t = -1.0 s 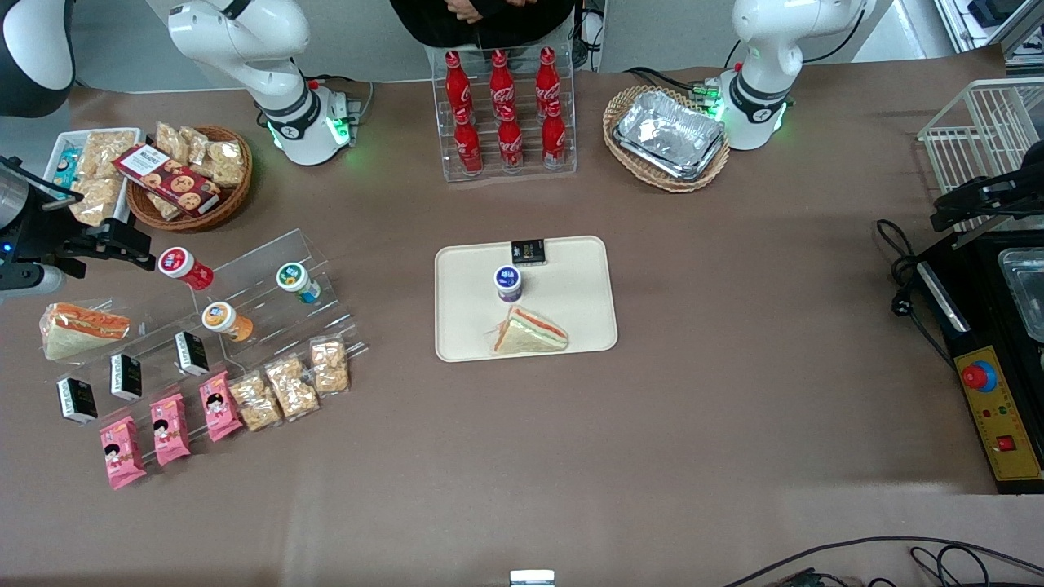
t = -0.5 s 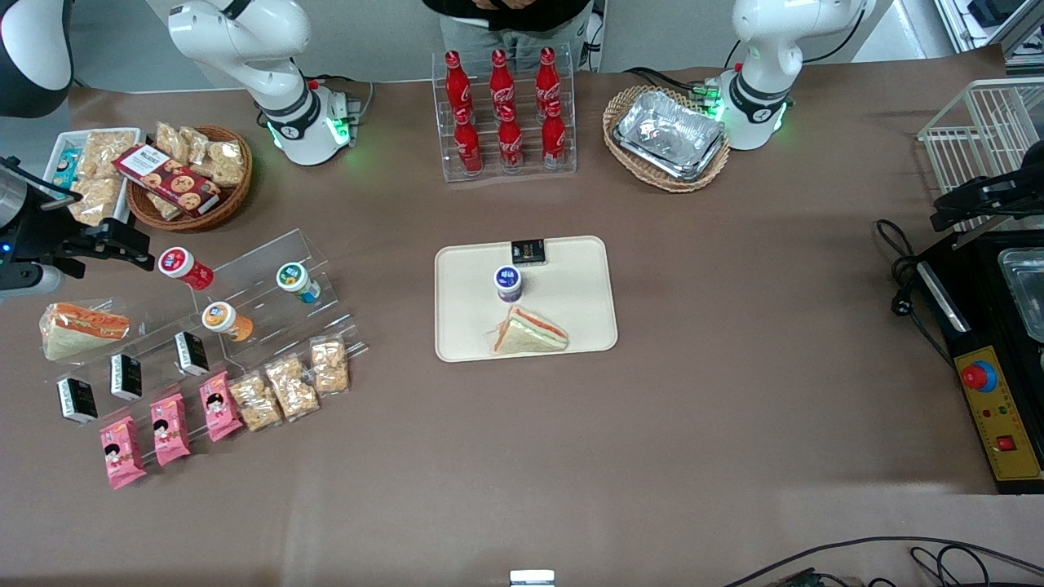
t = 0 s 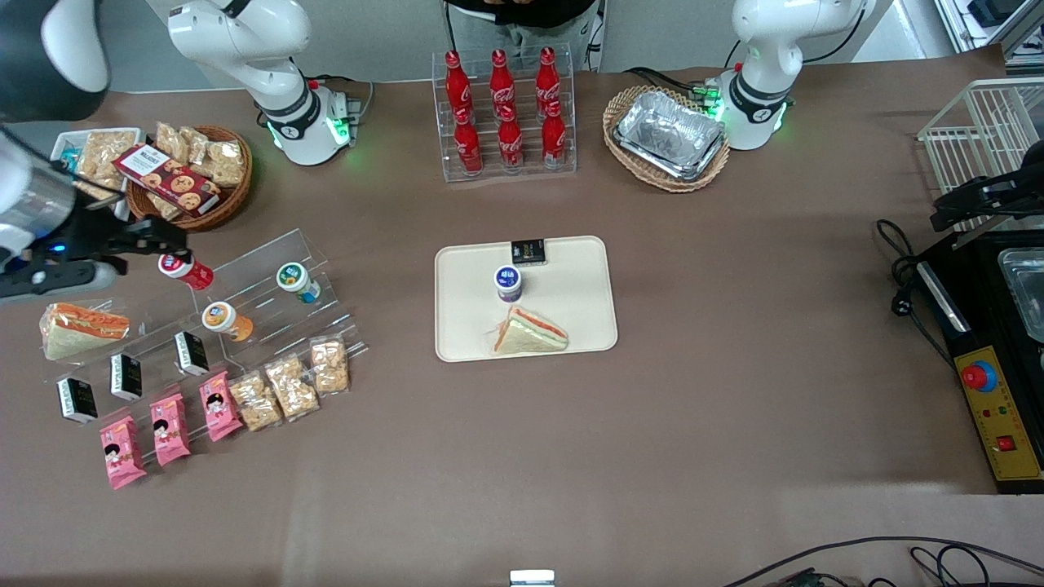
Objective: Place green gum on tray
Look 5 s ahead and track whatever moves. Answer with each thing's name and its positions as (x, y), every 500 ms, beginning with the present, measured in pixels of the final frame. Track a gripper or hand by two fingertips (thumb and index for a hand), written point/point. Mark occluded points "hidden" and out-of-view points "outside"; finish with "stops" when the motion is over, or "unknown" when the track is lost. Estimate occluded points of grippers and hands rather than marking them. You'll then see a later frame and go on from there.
green gum bottle with white lid: (298, 282) (298, 282) (298, 282) (298, 282) (298, 282) (298, 282) (299, 282) (299, 285) (319, 276) (363, 250) (407, 227)
human hand on the left: outside outside outside outside (442, 11)/(439, 19) (440, 5)/(436, 12) (442, 7)/(438, 15) (444, 10)/(441, 18) (447, 14)/(444, 23) (451, 20)/(448, 31) (456, 26)/(454, 37)
gripper: (132, 268)/(191, 257) (207, 249)/(260, 236) (228, 244)/(278, 232) (242, 257)/(289, 246) (264, 279)/(309, 269) (279, 281)/(322, 270) (282, 282)/(317, 272) (284, 283)/(311, 275) (258, 281)/(288, 273) (261, 227)/(295, 219) (387, 215)/(420, 211)

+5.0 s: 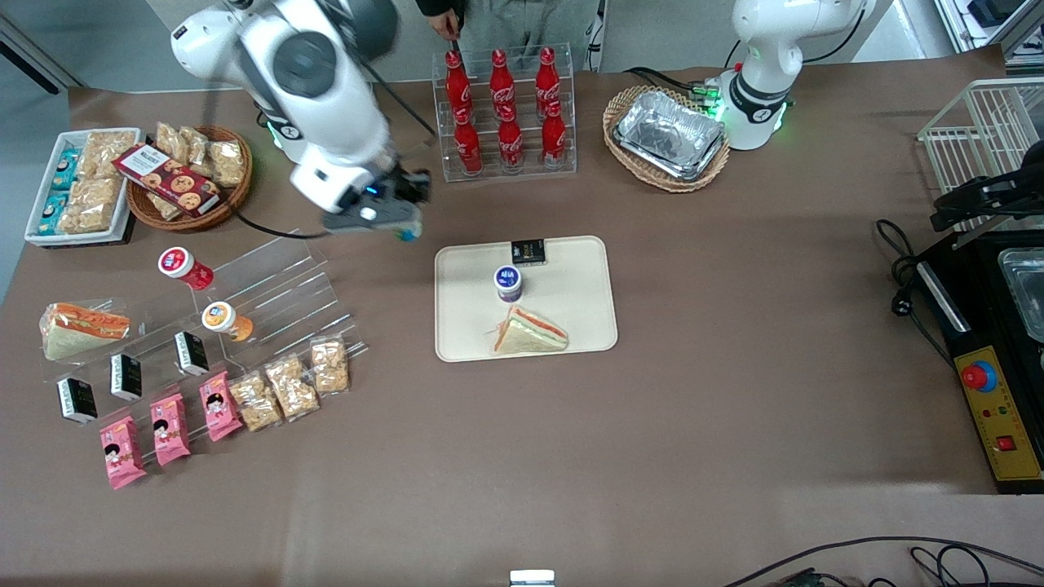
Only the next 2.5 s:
green gum bottle with white lid: (405, 225) (449, 264) stops
human hand on the left: (455, 26)/(452, 38) (484, 17)/(490, 26) (470, 25)/(471, 35) (460, 32)/(458, 43) (456, 38)/(452, 49) (454, 39)/(449, 50)
gripper: (382, 212)/(415, 208) (432, 255)/(460, 253) (441, 259)/(466, 256) (446, 259)/(471, 256) (446, 260)/(476, 257) (436, 263)/(477, 261)

